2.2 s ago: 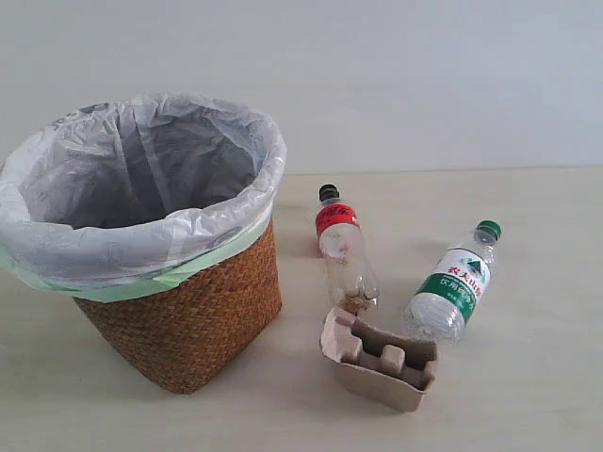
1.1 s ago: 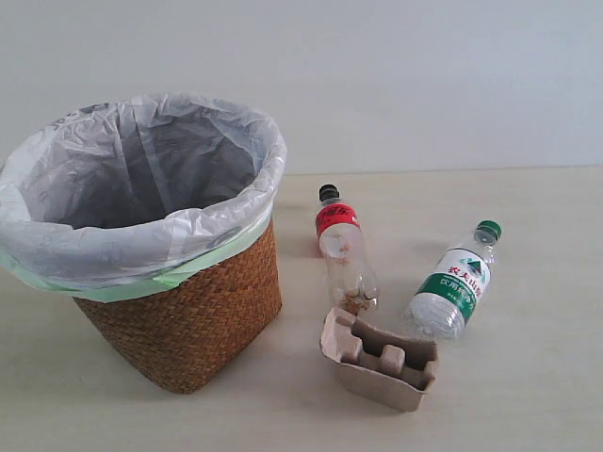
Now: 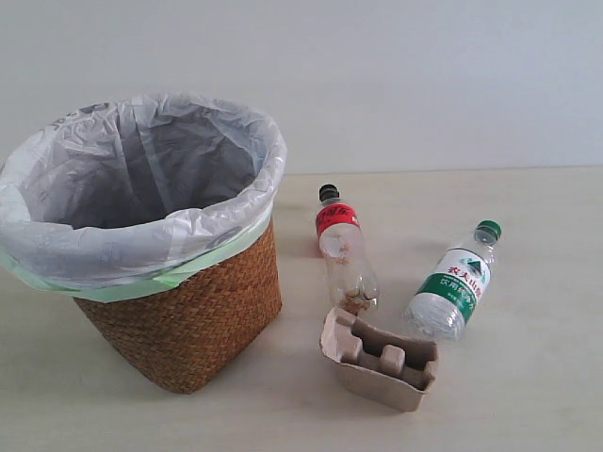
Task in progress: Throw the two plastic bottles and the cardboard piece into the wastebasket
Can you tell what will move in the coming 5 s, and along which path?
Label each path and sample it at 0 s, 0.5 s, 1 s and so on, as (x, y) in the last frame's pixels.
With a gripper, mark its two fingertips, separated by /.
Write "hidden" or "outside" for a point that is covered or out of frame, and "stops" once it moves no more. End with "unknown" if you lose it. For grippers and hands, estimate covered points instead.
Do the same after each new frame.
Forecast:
green-label water bottle: (452, 285) (452, 285) (452, 285) (452, 285) (455, 289) (460, 287) (477, 228) (569, 248) hidden (163, 14) hidden
robot's right gripper: outside (554, 203)/(579, 208) (464, 226)/(538, 252) (441, 262)/(507, 290) (429, 278)/(490, 305) (433, 286)/(480, 301) (438, 214)/(489, 224) (527, 247)/(589, 248) outside outside outside/(349, 7)

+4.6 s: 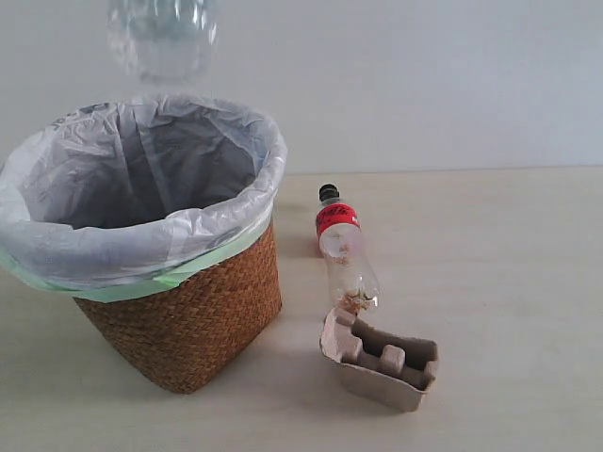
red-label cola bottle: (345, 252) (345, 252) (345, 252) (345, 252) (345, 252) (390, 241) (466, 222) hidden hidden (249, 162) (92, 225)
robot's right gripper: outside outside (349, 126)/(410, 115) (339, 222)/(389, 209) (321, 259)/(369, 249) (333, 276)/(363, 269) (372, 206)/(408, 195) (577, 217)/outside (576, 242)/outside outside (355, 94)/(417, 79)

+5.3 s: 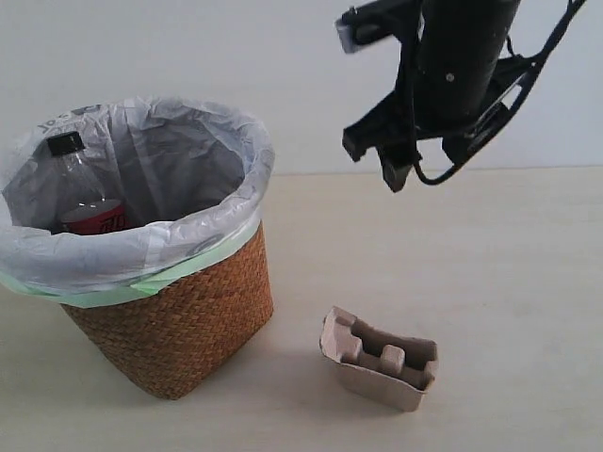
brown cardboard tray: (379, 360) (379, 360) (379, 359) (380, 359) (397, 316) (471, 268) (522, 283) (457, 240) (276, 68) (172, 213) (176, 219)
robot's right gripper: (393, 183)/(447, 158) (378, 341)/(411, 303) (364, 366)/(398, 320) (360, 396)/(394, 350) (366, 323)/(385, 307) (461, 294)/(486, 287) (487, 296)/(514, 294) (466, 295)/(493, 292) outside (210, 2)/(287, 10) (370, 106)/(378, 103)

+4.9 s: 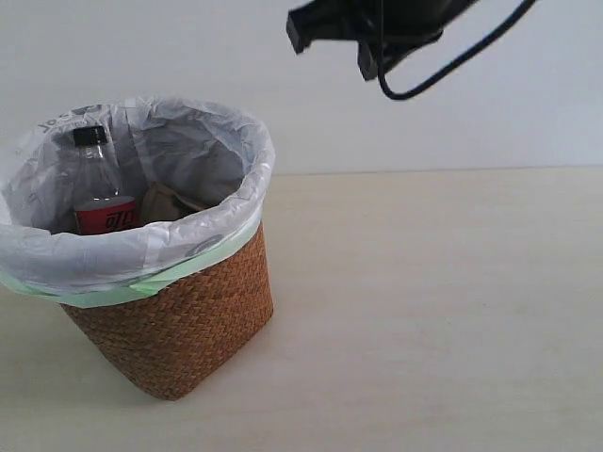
robot's right gripper: (365, 72)/(371, 70) (348, 223)/(358, 221) (372, 278)/(382, 276) (377, 270)/(388, 267) outside outside outside outside stops

